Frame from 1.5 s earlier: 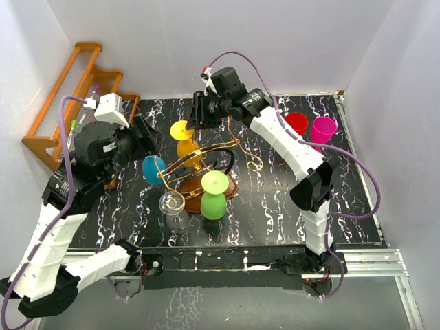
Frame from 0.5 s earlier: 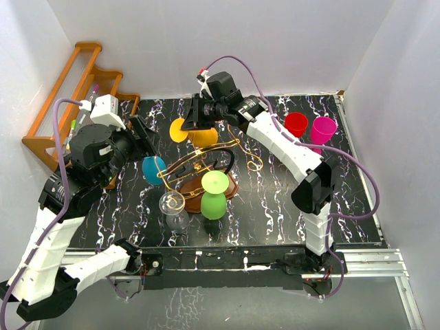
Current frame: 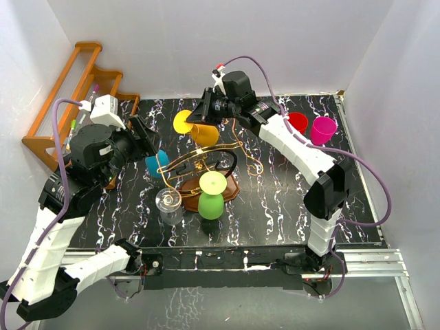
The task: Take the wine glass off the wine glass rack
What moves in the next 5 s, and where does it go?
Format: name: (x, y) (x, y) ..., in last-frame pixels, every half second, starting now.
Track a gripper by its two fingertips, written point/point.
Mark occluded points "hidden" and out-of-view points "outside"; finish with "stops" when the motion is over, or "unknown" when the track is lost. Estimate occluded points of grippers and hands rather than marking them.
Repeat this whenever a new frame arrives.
yellow plastic wine glass: (198, 131) (200, 132) (201, 133) (193, 138) (188, 124) (250, 89) (283, 101) (279, 91) (264, 91) (254, 90) (246, 102)
robot's left gripper: (140, 138)/(159, 134) (140, 138)/(160, 134) (142, 138)/(161, 134) (146, 138)/(165, 134) (144, 134)/(163, 129) (165, 123)/(182, 119) (230, 127)/(234, 117) (232, 131)/(235, 119) (233, 133)/(235, 120) (235, 130)/(236, 126) (222, 124)/(222, 123)
robot's right gripper: (188, 120)/(189, 120) (188, 119)/(189, 119) (194, 122)/(194, 122) (182, 135)/(183, 135) (171, 119)/(172, 119) (222, 101)/(222, 100) (266, 140)/(266, 139) (259, 131)/(260, 130) (246, 130)/(246, 129) (238, 132)/(239, 131) (245, 143)/(249, 136)

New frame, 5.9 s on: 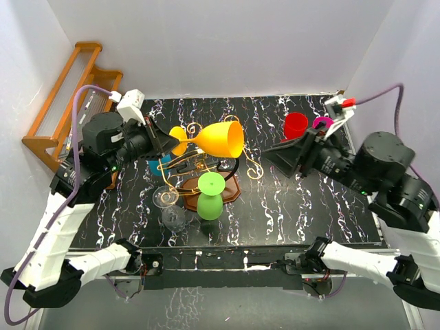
yellow plastic wine glass: (214, 140) (216, 145) (221, 150) (281, 116) (279, 114) (307, 93) (305, 120) (303, 147) (299, 156) (294, 154) (292, 154)
robot's left gripper: (177, 140)/(178, 140) (179, 144)/(181, 144) (186, 142)/(187, 142) (167, 131)/(182, 130) (169, 116)/(184, 115) (169, 120)/(184, 120) (172, 123)/(186, 123) (171, 128)/(186, 128) (167, 131)/(182, 131) (165, 134)/(179, 134) (162, 135)/(176, 134)
robot's right gripper: (258, 151)/(268, 146) (239, 136)/(251, 134) (230, 154)/(231, 154) (284, 123)/(286, 123) (294, 123)/(296, 124) (317, 99)/(318, 99) (313, 139)/(315, 140) (313, 166)/(315, 167) (312, 159)/(314, 160) (305, 158)/(308, 159) (298, 142)/(305, 145)

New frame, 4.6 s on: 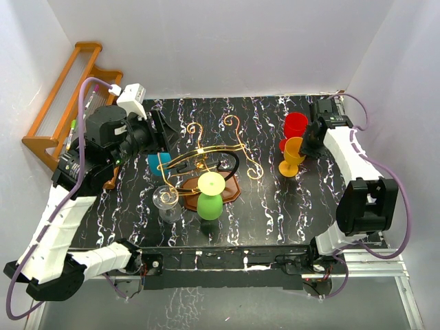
green plastic wine glass: (210, 196) (210, 196) (210, 196) (210, 196) (210, 196) (210, 196) (214, 195) (217, 193) (220, 190) (218, 187) (223, 187)
robot's left gripper: (165, 135)/(179, 134) (161, 135)/(175, 134) (164, 136)/(177, 134) (167, 134)/(181, 133) (165, 133)/(179, 131) (162, 134)/(176, 133) (160, 136)/(174, 134) (157, 137)/(171, 135) stops
robot's right gripper: (302, 158)/(306, 159) (298, 135)/(305, 138) (276, 158)/(280, 161) (245, 166)/(249, 168) (223, 178)/(229, 179) (218, 177)/(224, 178) (213, 177)/(219, 178) (209, 180)/(212, 180) (211, 180)/(212, 180) (211, 174)/(212, 174) (217, 181)/(218, 181)

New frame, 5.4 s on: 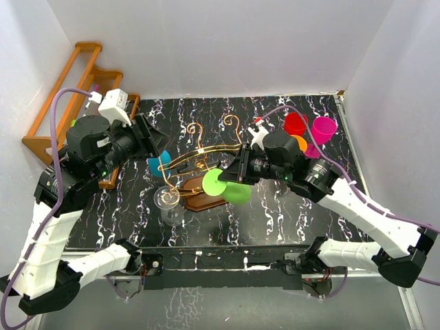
green plastic wine glass: (227, 188) (223, 196) (226, 201) (245, 176) (262, 117) (253, 84) (250, 78) (244, 85) (244, 96) (219, 110) (198, 128)
robot's left gripper: (154, 138)/(169, 137) (154, 138)/(169, 137) (161, 138)/(175, 136) (165, 134)/(180, 133) (182, 127)/(194, 124) (214, 128)/(220, 120) (221, 126)/(224, 115) (226, 128)/(228, 118) (224, 126)/(225, 125) (203, 117)/(204, 116) (162, 137)/(163, 137)
robot's right gripper: (219, 177)/(220, 177) (205, 179)/(205, 179) (222, 199)/(223, 199) (243, 179)/(243, 179) (249, 137)/(250, 136) (235, 120)/(236, 119) (232, 125)/(233, 123) (224, 129)/(225, 127) (228, 137)/(231, 132) (265, 122)/(268, 119) (237, 139)/(250, 131)

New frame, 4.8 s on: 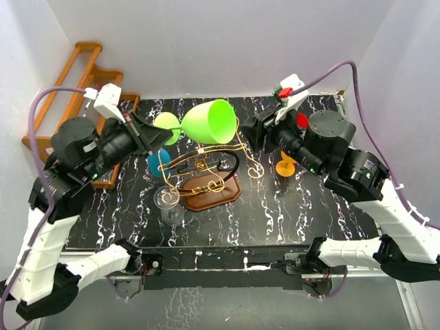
yellow plastic wine glass: (292, 153) (292, 153) (292, 153) (292, 153) (292, 153) (292, 153) (292, 153) (283, 146) (274, 138) stops
green plastic wine glass: (201, 124) (192, 137) (196, 144) (215, 131) (259, 91) (297, 79) (350, 98) (337, 124) (324, 150) (308, 152) (291, 157)
robot's left gripper: (171, 131)/(172, 131) (160, 140)/(161, 140) (165, 143)/(166, 144) (155, 141)/(168, 142) (153, 135)/(165, 135) (170, 124)/(182, 124) (164, 117)/(175, 117) (166, 111)/(176, 111) (146, 98)/(153, 96) (136, 111)/(142, 107) (129, 124)/(137, 117)
robot's right gripper: (240, 125)/(252, 118) (238, 147)/(248, 138) (214, 141)/(223, 133) (233, 127)/(234, 126) (312, 81)/(314, 82) (285, 54)/(287, 54) (364, 103)/(366, 103) (342, 151)/(344, 152) (339, 155)/(340, 155) (325, 158)/(326, 158) (302, 159)/(303, 159)

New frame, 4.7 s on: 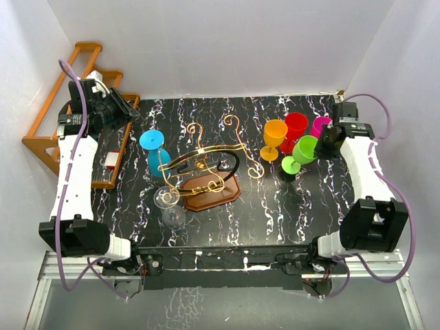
green plastic wine glass: (302, 153) (286, 157) stops
robot's left gripper: (132, 118)/(138, 114) (129, 129)/(138, 122) (129, 130)/(139, 122) (131, 141)/(141, 132) (136, 152)/(144, 143) (141, 152)/(147, 143) (144, 145)/(147, 140) (145, 142)/(145, 140) (146, 138)/(146, 137) (146, 134)/(146, 133) (151, 134)/(151, 133)
robot's right gripper: (315, 156)/(316, 157) (295, 155)/(299, 156) (292, 133)/(302, 135) (256, 114)/(262, 113) (227, 113)/(232, 112) (230, 114)/(234, 113) (232, 115)/(237, 113) (235, 115)/(239, 114) stops

